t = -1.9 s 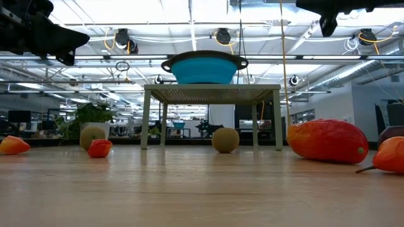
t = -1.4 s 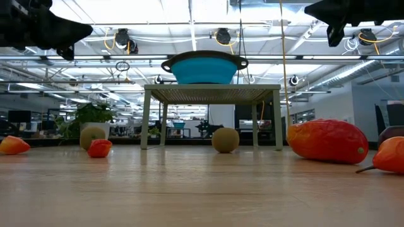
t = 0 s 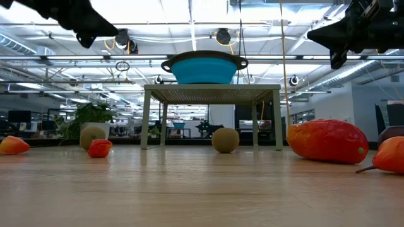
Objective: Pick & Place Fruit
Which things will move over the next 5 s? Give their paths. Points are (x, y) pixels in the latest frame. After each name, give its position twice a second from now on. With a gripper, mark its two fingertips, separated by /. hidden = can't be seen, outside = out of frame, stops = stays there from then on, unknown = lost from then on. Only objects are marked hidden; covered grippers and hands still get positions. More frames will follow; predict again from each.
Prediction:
robot's left gripper: (119, 33)/(119, 31) (119, 44)/(119, 43) (109, 62)/(110, 61) (110, 61)/(110, 60) (103, 70)/(109, 62) (95, 79)/(111, 61) (89, 91)/(116, 77) (79, 113)/(111, 108) (76, 117)/(112, 113) (77, 117)/(113, 113) (69, 124)/(106, 121)

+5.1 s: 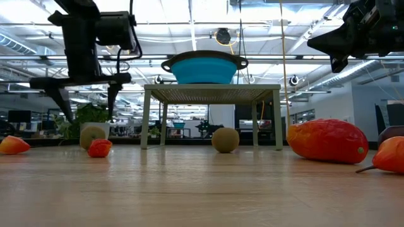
brown kiwi: (93, 138) (93, 138) (93, 138) (93, 138) (91, 139) (91, 111) (104, 66) (114, 55) (138, 16) hidden hidden
robot's left gripper: (72, 124)/(109, 120) (72, 136)/(109, 135) (68, 148)/(106, 149) (74, 146)/(105, 147) (79, 146)/(98, 147) (86, 119)/(105, 116) (106, 78)/(121, 67) (118, 67)/(131, 55) (155, 5)/outside outside outside

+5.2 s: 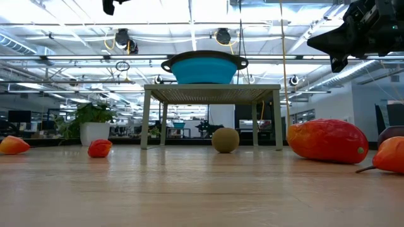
brown kiwi: hidden hidden hidden hidden (201, 39) (203, 51) hidden hidden hidden hidden hidden
robot's left gripper: outside outside outside (194, 19)/(202, 11) (201, 44)/(210, 38) (205, 63)/(213, 59) (199, 70)/(208, 66) (198, 70)/(208, 67) (198, 71)/(207, 67) (195, 73)/(204, 70) (194, 73)/(203, 70)

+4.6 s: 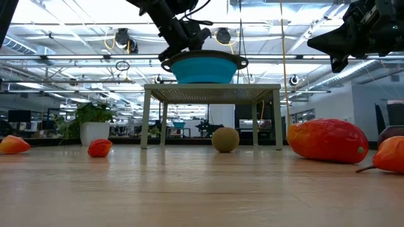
robot's left gripper: (194, 73)/(203, 70) (193, 73)/(204, 70) (192, 74)/(205, 70) (197, 63)/(211, 57) (193, 36)/(203, 28) (193, 21)/(193, 20) (194, 22)/(195, 22) (190, 14)/(190, 14) (170, 11)/(170, 11) (142, 23)/(142, 23) (123, 31)/(123, 31)
robot's right gripper: (307, 45)/(307, 45) (307, 45)/(307, 45) (307, 45)/(307, 45) (307, 45)/(307, 45) (307, 45)/(307, 45) (307, 44)/(307, 44) (309, 41)/(309, 41) (303, 32)/(303, 32) (295, 25)/(295, 25) (287, 18)/(287, 18) (286, 6)/(286, 6)

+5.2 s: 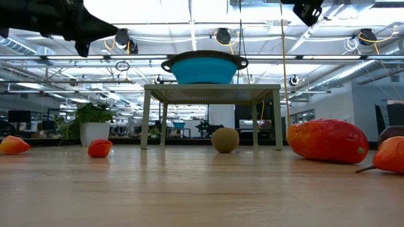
robot's left gripper: (118, 29)/(118, 29) (109, 31)/(109, 31) (105, 32)/(105, 32) (105, 35)/(105, 35) (103, 32)/(103, 32) stops
robot's right gripper: (282, 1)/(282, 1) outside (299, 14)/(299, 14) (327, 28)/(328, 30) (314, 36)/(323, 49) (316, 33)/(326, 49) (313, 29)/(328, 52) (287, 34)/(314, 60) (278, 36)/(306, 69) (293, 66)/(327, 93) (301, 104)/(338, 121)

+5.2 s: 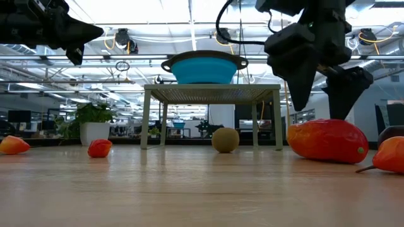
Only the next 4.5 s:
large red mango: (328, 141) (328, 141) (325, 140) (323, 139) (265, 75) (215, 14) hidden hidden hidden (199, 9)
robot's right gripper: (301, 113)/(337, 127) (308, 144)/(343, 150) (307, 152)/(342, 156) (307, 152)/(329, 155) (245, 81)/(267, 100) (193, 1)/(205, 30) outside outside outside outside/(197, 4)

